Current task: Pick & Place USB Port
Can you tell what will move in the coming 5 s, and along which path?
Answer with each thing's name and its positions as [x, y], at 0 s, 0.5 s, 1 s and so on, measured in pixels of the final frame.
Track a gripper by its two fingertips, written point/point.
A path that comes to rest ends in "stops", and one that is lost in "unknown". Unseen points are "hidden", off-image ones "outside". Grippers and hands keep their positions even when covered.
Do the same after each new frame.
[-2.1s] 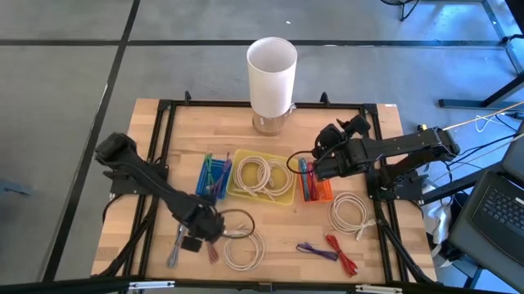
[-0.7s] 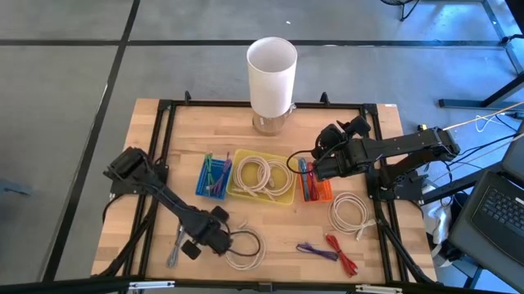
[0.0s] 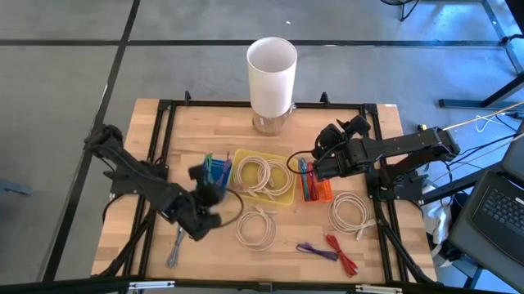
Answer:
pink bundled cable: hidden [216, 145] [218, 154] [220, 162] [218, 169] stops
robot's left gripper: [224, 188]/[224, 188] [213, 149]/[213, 149] [215, 160]/[216, 161] [217, 167]/[217, 167] [214, 175]/[215, 175] [213, 170]/[220, 173] [218, 177]/[223, 185] [200, 206]/[207, 210] [200, 228]/[208, 229] [184, 238]/[192, 240] [175, 240]/[182, 243]

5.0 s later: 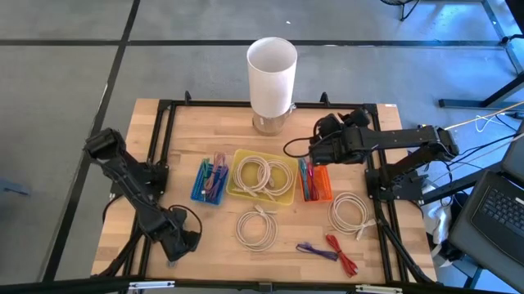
gray bundled cable: [176, 245] [174, 245] hidden [213, 190] [223, 183] [235, 166] [242, 145] [252, 141] [263, 142] [272, 143] [300, 136]
robot's left gripper: [175, 240]/[182, 243] [179, 241]/[182, 242] [191, 238]/[191, 239] [218, 203]/[219, 203] [222, 174]/[222, 175] [243, 166]/[243, 167] [246, 142]/[246, 143] [266, 140]/[266, 141] [269, 142]/[269, 143] [280, 147]/[280, 148] [268, 135]/[266, 144]
robot's right gripper: [328, 121]/[338, 114] [322, 121]/[332, 114] [320, 121]/[331, 113] [327, 121]/[337, 113] [332, 126]/[343, 118] [330, 127]/[341, 120] [307, 132]/[318, 123] [283, 150]/[290, 138] [273, 152]/[280, 139] [274, 147]/[275, 143] [297, 134]/[298, 132]

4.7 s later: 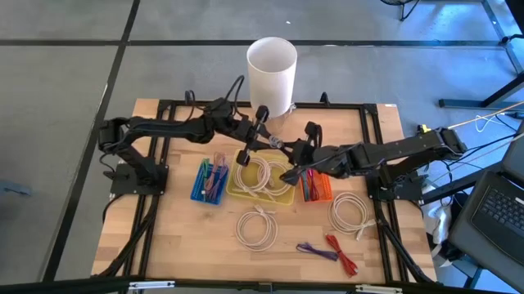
gray bundled cable: [275, 143] [316, 131] [323, 147] [320, 161] [317, 166] hidden hidden [314, 174] stops
robot's left gripper: [280, 144]/[279, 148] [247, 126]/[247, 135] [207, 126]/[211, 133] [209, 131]/[213, 138] [215, 129]/[219, 136] [215, 129]/[219, 135] [216, 130]/[220, 137] [217, 131]/[221, 138] [223, 142]/[225, 149] [227, 144]/[229, 151] [228, 147]/[230, 154]
robot's right gripper: [277, 144]/[278, 142] [313, 136]/[314, 134] [324, 155]/[325, 154] [321, 170]/[322, 170] [314, 174]/[316, 173] [315, 180]/[317, 180] [312, 179]/[319, 176] [314, 167]/[325, 161] [335, 188]/[344, 178] [338, 207]/[347, 200] [335, 214]/[344, 207]

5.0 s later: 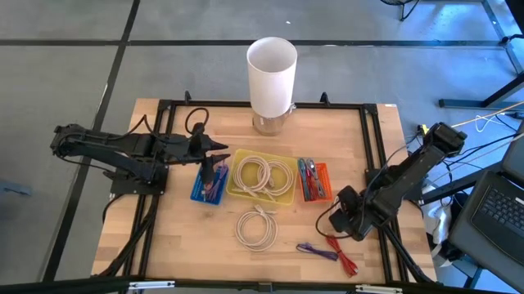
white coiled cable: [350, 214] [350, 214] [350, 214] [348, 210] [336, 189] [341, 186] [320, 177] [291, 165] [277, 166] [274, 175] [272, 178]
robot's right gripper: [335, 214]/[344, 207] [333, 213]/[339, 209] [334, 210]/[335, 210] [337, 207]/[337, 207] [322, 194]/[322, 193] [331, 193]/[331, 192] [316, 188]/[317, 188] [281, 172]/[281, 171] [265, 172]/[265, 171] [266, 183]/[267, 182] [260, 186]/[260, 185]

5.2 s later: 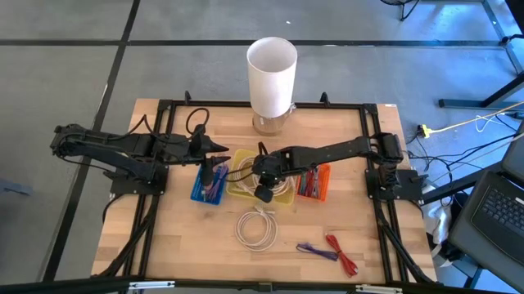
purple bundled cable: [318, 252] [318, 252] [318, 252] [318, 252] [318, 252] [318, 252] [318, 252] [317, 250] [312, 235] [313, 193] [319, 169]
robot's right gripper: [260, 182]/[260, 181] [260, 185]/[262, 180] [265, 181]/[270, 170] [295, 229]/[299, 217] [314, 257]/[319, 245] [317, 253]/[321, 242] [316, 256]/[321, 244] [317, 253]/[320, 245] [316, 244]/[316, 244] [307, 190]/[307, 190] [326, 170]/[327, 170]

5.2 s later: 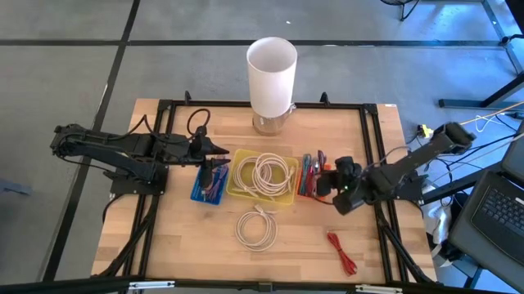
red bundled cable: [342, 254] [342, 254] [342, 254] [342, 254] [342, 254] [342, 254] [342, 254] [341, 254] [348, 240] [331, 227] [304, 198]
robot's right gripper: [321, 172]/[321, 172] [318, 171]/[318, 171] [319, 176]/[320, 176] [315, 176]/[321, 174] [316, 184]/[325, 180] [339, 252]/[346, 247] [342, 259]/[349, 255] [340, 258]/[345, 254] [349, 245]/[350, 244] [331, 229]/[332, 227] [304, 197]/[305, 195]

